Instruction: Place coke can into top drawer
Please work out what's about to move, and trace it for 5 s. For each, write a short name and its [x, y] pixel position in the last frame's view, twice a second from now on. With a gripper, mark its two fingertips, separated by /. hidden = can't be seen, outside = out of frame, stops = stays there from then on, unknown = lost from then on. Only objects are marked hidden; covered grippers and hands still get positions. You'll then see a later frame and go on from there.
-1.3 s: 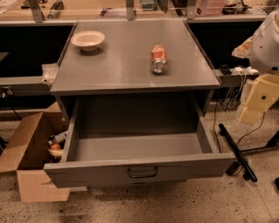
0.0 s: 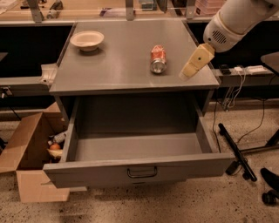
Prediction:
red coke can: [159, 59] [159, 59] [159, 59] [159, 59] [159, 59] [159, 59] [159, 59] [161, 59] [163, 58] [174, 48] [184, 40]
robot gripper with yellow fingers: [182, 78]/[208, 42] [177, 68]/[207, 40] [172, 57]/[207, 38] [164, 52]/[205, 42] [156, 47]/[203, 46] [153, 50]/[195, 49] [149, 53]/[187, 52] [149, 57]/[177, 55] [153, 60]/[173, 56] [164, 49]/[181, 46] [172, 42]/[188, 38]

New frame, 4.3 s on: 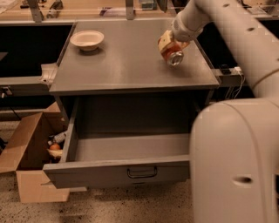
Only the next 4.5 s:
red coke can: [170, 51] [180, 43] [184, 40] [177, 61] [174, 81] [174, 100] [174, 119] [166, 135] [163, 138] [162, 138]
robot gripper with yellow fingers: [161, 51]/[179, 48] [169, 45]/[186, 41] [172, 42]/[188, 38] [165, 65]/[181, 58] [163, 86]/[179, 77] [164, 105]/[179, 96] [164, 125]/[178, 116] [157, 139]/[170, 131] [154, 142]/[167, 134] [153, 142]/[166, 134]

